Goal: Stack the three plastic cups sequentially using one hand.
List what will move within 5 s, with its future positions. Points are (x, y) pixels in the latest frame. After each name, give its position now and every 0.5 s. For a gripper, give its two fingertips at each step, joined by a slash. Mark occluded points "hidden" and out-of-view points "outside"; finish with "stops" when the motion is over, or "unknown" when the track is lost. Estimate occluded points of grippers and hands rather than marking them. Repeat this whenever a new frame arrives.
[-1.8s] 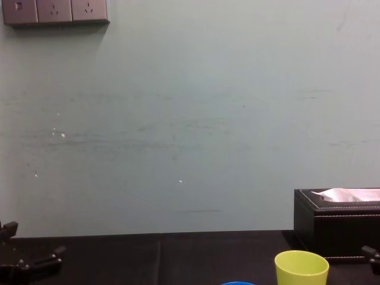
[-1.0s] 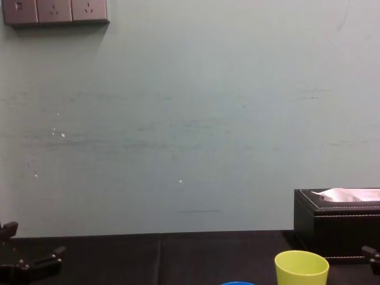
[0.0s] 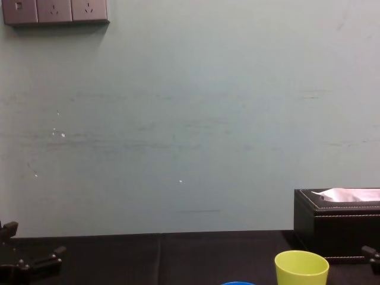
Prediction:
right gripper: (364, 251)/(379, 235) (366, 244)/(379, 229) (367, 239)/(379, 223) outside outside outside outside outside outside outside outside

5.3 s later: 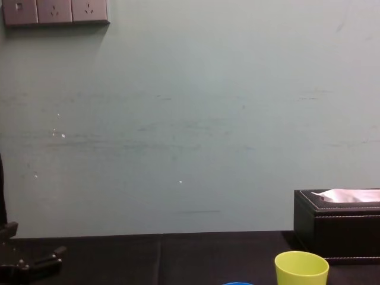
purple plastic cup: hidden hidden (376, 284) (337, 241) (289, 222) (266, 226) (250, 235) (234, 245) (234, 252) (238, 259) (242, 266)
right gripper: outside outside outside (303, 231)/(340, 213) (264, 220)/(298, 203) (241, 225)/(275, 207) (226, 236)/(260, 216) (210, 247)/(244, 224) (210, 256)/(244, 232) (214, 265)/(248, 239) (218, 274)/(252, 247)

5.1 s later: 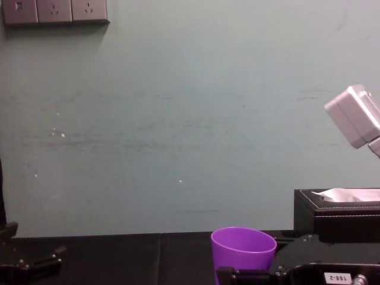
purple plastic cup: (243, 268) (241, 274) (240, 280) (239, 284) stops
right gripper: (218, 276)/(252, 248) (216, 281)/(251, 255) (214, 284)/(251, 259) (215, 280)/(254, 248) outside outside outside outside (303, 284)/(343, 277) (294, 284)/(334, 274) (286, 284)/(325, 272)

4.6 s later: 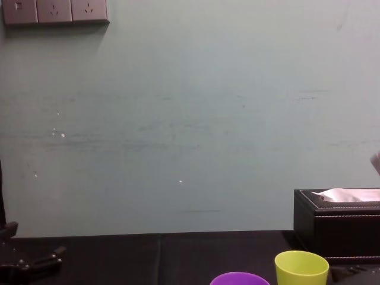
yellow-green plastic cup: (301, 284) (301, 284) (301, 284) (301, 284) (301, 282) (299, 269) (293, 232) (277, 211) (262, 219) (248, 234) (243, 246)
right gripper: (292, 284)/(332, 274) (284, 284)/(323, 272) (278, 284)/(314, 270) (279, 284)/(314, 270) (279, 284)/(313, 269) (278, 270)/(311, 253) (271, 230)/(303, 214) (255, 208)/(288, 193) (239, 216)/(273, 199) (225, 233)/(260, 214) (220, 247)/(255, 226)

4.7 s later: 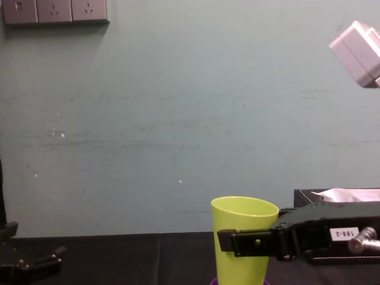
yellow-green plastic cup: (243, 240) (243, 249) (242, 258) (241, 268) (242, 274) (239, 284) stops
right gripper: (220, 240)/(255, 220) (220, 251)/(254, 229) (220, 262)/(254, 238) (218, 274)/(254, 248) (220, 281)/(255, 254) (216, 283)/(260, 252) (226, 234)/(271, 207) (278, 224)/(328, 203) (318, 269)/(367, 250) (316, 266)/(365, 248) (316, 265)/(365, 247)

